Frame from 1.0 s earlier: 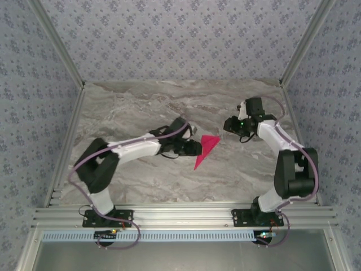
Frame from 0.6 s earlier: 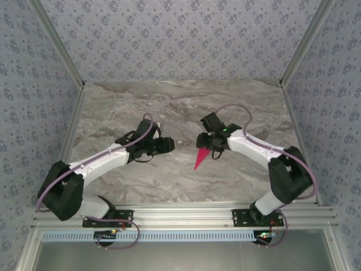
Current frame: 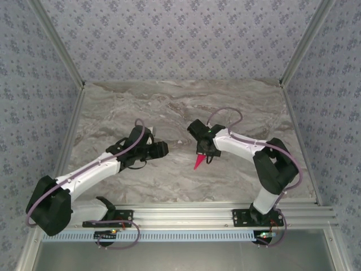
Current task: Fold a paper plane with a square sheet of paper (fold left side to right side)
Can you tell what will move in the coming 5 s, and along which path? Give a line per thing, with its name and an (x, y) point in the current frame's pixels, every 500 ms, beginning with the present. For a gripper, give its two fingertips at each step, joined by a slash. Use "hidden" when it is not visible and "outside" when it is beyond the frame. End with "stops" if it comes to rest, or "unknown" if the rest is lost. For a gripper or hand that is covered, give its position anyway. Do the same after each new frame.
red paper plane: (206, 147) (199, 150) (195, 155) (195, 155) (195, 155) (194, 155) (195, 152) (196, 149) (195, 147) (194, 147) (193, 135)
robot's left gripper: (157, 151)/(166, 149) (150, 149)/(161, 147) (148, 150)/(159, 148) (149, 150)/(160, 147) (150, 150)/(162, 148) (150, 151)/(162, 148) (150, 151)/(162, 149) (149, 152)/(161, 149) (147, 152)/(159, 150) (146, 153)/(159, 150) (144, 153)/(156, 151)
robot's right gripper: (209, 151)/(209, 151) (196, 143)/(196, 143) (205, 153)/(213, 154) (197, 163)/(204, 162) (197, 165)/(204, 164) (192, 164)/(200, 163) (190, 166)/(198, 164) (196, 162)/(197, 161) (196, 155)/(198, 155) (194, 155)/(199, 154) (195, 145)/(195, 145)

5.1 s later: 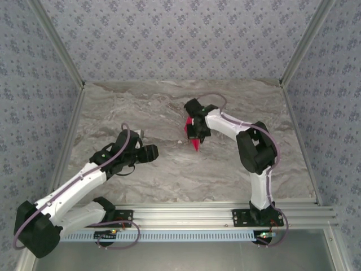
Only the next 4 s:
red paper plane: (193, 132) (193, 128) (194, 124) (194, 120) stops
robot's left gripper: (143, 153)/(155, 151) (141, 152)/(156, 150) (139, 150)/(157, 150) (137, 150)/(156, 150) (133, 149)/(151, 147) (115, 144)/(133, 137) (93, 150)/(113, 143) (96, 146)/(116, 142) (103, 135)/(122, 133)
robot's right gripper: (195, 137)/(195, 137) (197, 124)/(197, 124) (195, 125)/(197, 125) (194, 126)/(197, 126) (194, 123)/(200, 122) (206, 118)/(221, 116) (245, 142)/(265, 146) (239, 135)/(258, 135) (240, 131)/(259, 132)

